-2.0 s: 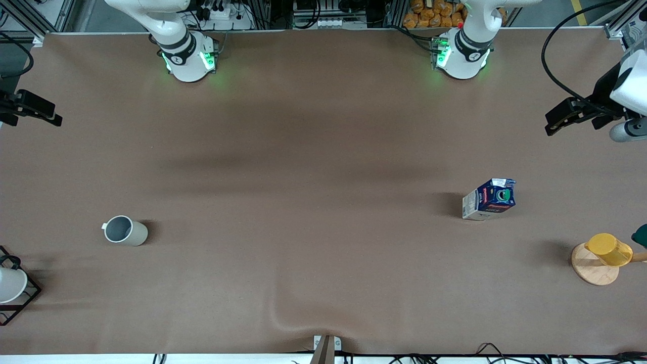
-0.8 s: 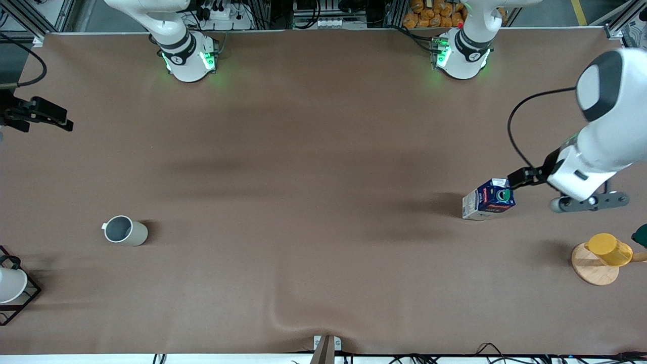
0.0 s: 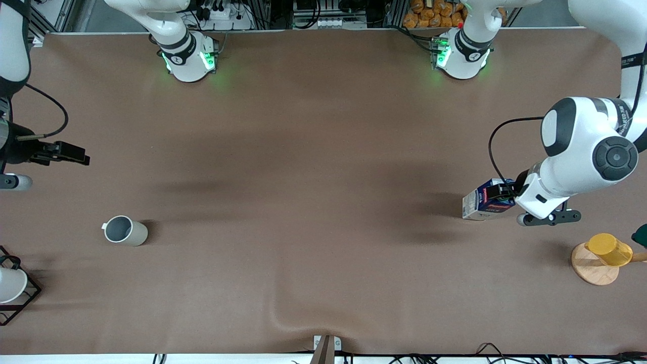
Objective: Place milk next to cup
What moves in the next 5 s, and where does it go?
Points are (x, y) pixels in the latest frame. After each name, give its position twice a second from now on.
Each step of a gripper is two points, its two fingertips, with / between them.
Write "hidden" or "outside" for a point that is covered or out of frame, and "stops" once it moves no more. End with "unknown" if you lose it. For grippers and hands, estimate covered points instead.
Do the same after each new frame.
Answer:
grey cup: (124, 231) (124, 231) (124, 231) (124, 231) (124, 231) (124, 231) (127, 232) (157, 242) (188, 251) (242, 246) (298, 239)
blue and white milk carton: (488, 199) (488, 199) (488, 199) (489, 201) (490, 202) (490, 204) (490, 196) (491, 190) (492, 184) (493, 180) (494, 176)
robot's left gripper: (492, 196)/(524, 192) (493, 195)/(525, 193) (490, 195)/(522, 192) (489, 196)/(512, 194) (490, 197)/(510, 196) (491, 198)/(511, 197) (493, 188)/(514, 187) (493, 178)/(515, 178) (495, 175)/(517, 175) (498, 172)/(521, 171) (498, 166)/(521, 165)
robot's right gripper: (50, 161)/(86, 161) (61, 179)/(96, 178) (76, 205)/(109, 200) (81, 224)/(111, 213) (106, 228)/(134, 216) (116, 231)/(140, 222) (129, 227)/(131, 226) (131, 231)/(132, 231) (183, 238)/(184, 237) (260, 225)/(261, 224) (303, 219)/(304, 218)

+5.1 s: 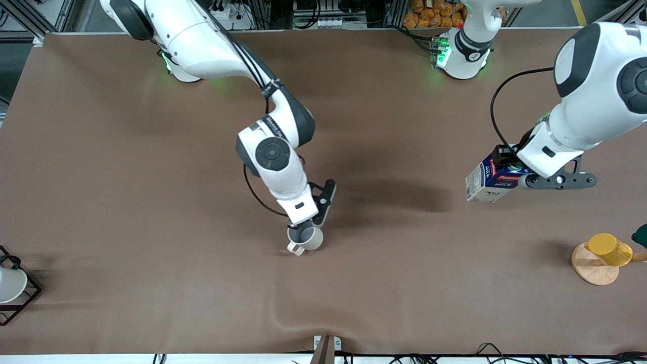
grey cup: (304, 239) (308, 229) (310, 220) (312, 211) stops
blue and white milk carton: (494, 176) (490, 171) (478, 165) (457, 158) (438, 150) (392, 155) (343, 158) (327, 160) (322, 167) (320, 170) (318, 171)
robot's left gripper: (498, 165)/(521, 164) (498, 157)/(522, 157) (482, 152)/(505, 153) (457, 143)/(480, 143) (445, 132)/(467, 132) (391, 143)/(409, 142) (341, 147)/(359, 147) (324, 151)/(341, 151) (317, 159)/(334, 158) (313, 164)/(334, 164) (307, 162)/(337, 162)
robot's right gripper: (306, 219)/(306, 217) (319, 212)/(319, 211) (312, 203)/(313, 202) (314, 199)/(317, 194) (298, 215)/(315, 194) (224, 226)/(253, 203) (134, 189)/(170, 172) (67, 151)/(107, 141) (53, 133)/(93, 132) (43, 120)/(82, 124) (47, 120)/(86, 123)

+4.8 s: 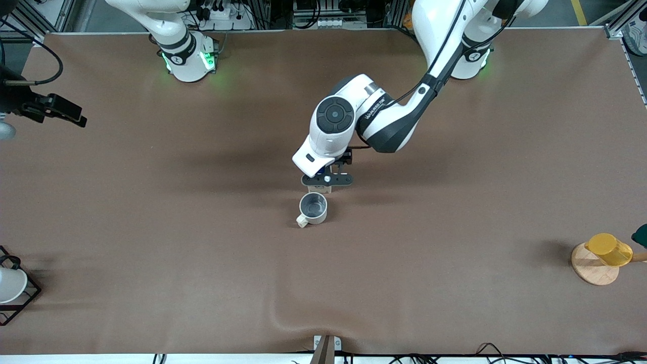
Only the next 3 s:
robot's left gripper: (307, 164)/(337, 164) (323, 156)/(357, 155) (407, 162)/(444, 154) (480, 149)/(523, 143) (509, 144)/(552, 140) (516, 142)/(559, 137) (528, 140)/(571, 134)
robot's right gripper: (45, 119)/(84, 123) (36, 120)/(75, 125) stops

